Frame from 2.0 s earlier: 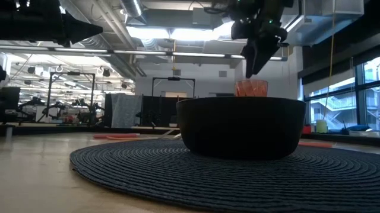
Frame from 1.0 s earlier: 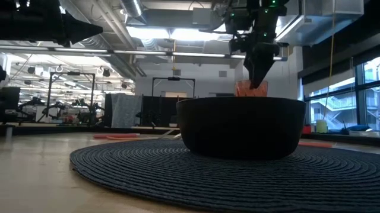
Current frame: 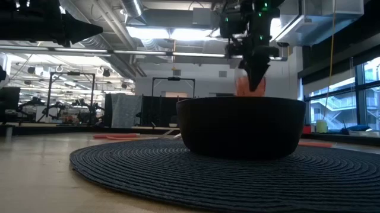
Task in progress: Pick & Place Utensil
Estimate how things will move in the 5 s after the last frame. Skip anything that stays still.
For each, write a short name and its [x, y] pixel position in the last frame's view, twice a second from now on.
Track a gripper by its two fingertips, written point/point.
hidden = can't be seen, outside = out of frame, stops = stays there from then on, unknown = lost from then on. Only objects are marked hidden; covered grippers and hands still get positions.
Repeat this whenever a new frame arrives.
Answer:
pink translucent cup: [250, 106] [252, 62] [257, 50] [272, 71] [274, 94] [267, 96] [266, 98] [268, 101] stops
robot's right gripper: [251, 93]/[251, 93] [256, 48]/[256, 48] [262, 27]/[261, 28] [286, 57]/[285, 58] [285, 81]/[284, 81] [277, 80]/[276, 80] [274, 84]/[274, 84] [279, 93]/[276, 93] [282, 89]/[273, 90] [270, 37]/[263, 41] outside/[277, 3]

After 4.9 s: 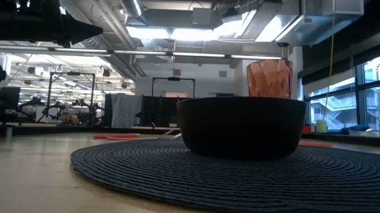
pink translucent cup: [269, 103] [269, 103] [269, 103] [268, 103] [266, 102] [265, 102] [264, 102] [263, 102] [263, 102] [261, 102] [258, 102]
robot's right gripper: outside/[271, 1] [284, 43]/[283, 44] [280, 81]/[280, 81] [290, 117]/[290, 118] [285, 130]/[286, 130] [292, 132]/[295, 131] [306, 143]/[309, 142] [303, 143]/[306, 144] [307, 139]/[307, 141] [299, 139]/[301, 138] [276, 131]/[280, 132]

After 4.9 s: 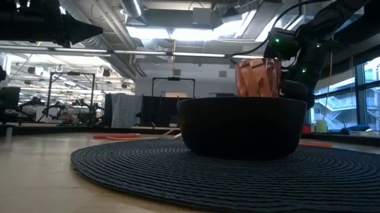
pink straw: [282, 142] [282, 142] [282, 142] [282, 142] [282, 142] [282, 142] [282, 142] [274, 141] hidden hidden [256, 25]
robot's right gripper: [277, 131]/[281, 132] [271, 124]/[276, 124] [243, 109]/[245, 111] [218, 118]/[221, 120] [213, 134]/[216, 134] [212, 140]/[213, 139] [216, 152]/[218, 149] [215, 151]/[215, 151] [204, 125]/[204, 125] [197, 86]/[197, 86] [201, 11]/[201, 11]

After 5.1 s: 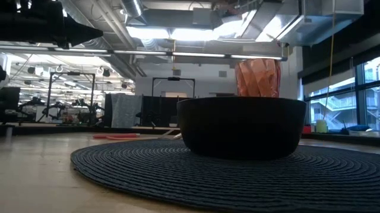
pink straw: [256, 25] [261, 17] [266, 14] [268, 20] [259, 36] [250, 51] [246, 60] [244, 69] [243, 68] [241, 69] [239, 70]
robot's right gripper: outside outside outside outside outside [239, 6]/[239, 6] [231, 20]/[231, 20] [226, 31]/[226, 31] [226, 31]/[226, 32] [226, 23]/[226, 28] outside

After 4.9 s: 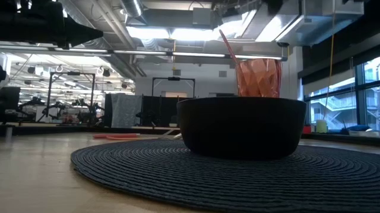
robot's left gripper: [103, 35]/[103, 35] [103, 35]/[103, 35] [103, 35]/[103, 35] [103, 35]/[103, 35] [103, 35]/[103, 35] [103, 35]/[104, 35] [103, 35]/[104, 35] [103, 35]/[103, 35] [107, 45]/[107, 45] [132, 68]/[132, 68] [139, 105]/[139, 105]
robot's right gripper: outside outside [322, 1]/[322, 1] [314, 32]/[313, 32] [301, 60]/[301, 60] [301, 60]/[300, 61] [302, 60]/[301, 60] [301, 67]/[299, 68] [299, 76]/[297, 76] stops

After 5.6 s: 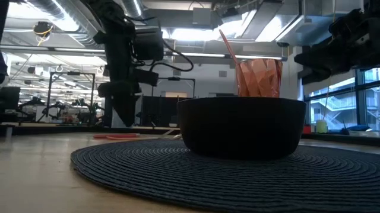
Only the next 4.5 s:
robot's left gripper: [133, 124]/[130, 126] [138, 124]/[139, 125] [138, 131]/[137, 133] [137, 137]/[136, 139] [139, 137]/[139, 138] [141, 118]/[141, 118] [151, 109]/[151, 109] [136, 127]/[134, 130] [147, 131]/[145, 134] [146, 138]/[145, 141]
robot's right gripper: [297, 66]/[296, 67] [297, 69]/[296, 70] [298, 69]/[296, 70] [298, 70]/[296, 70] [298, 70]/[296, 71] [298, 72]/[297, 73] [298, 75]/[297, 76] stops

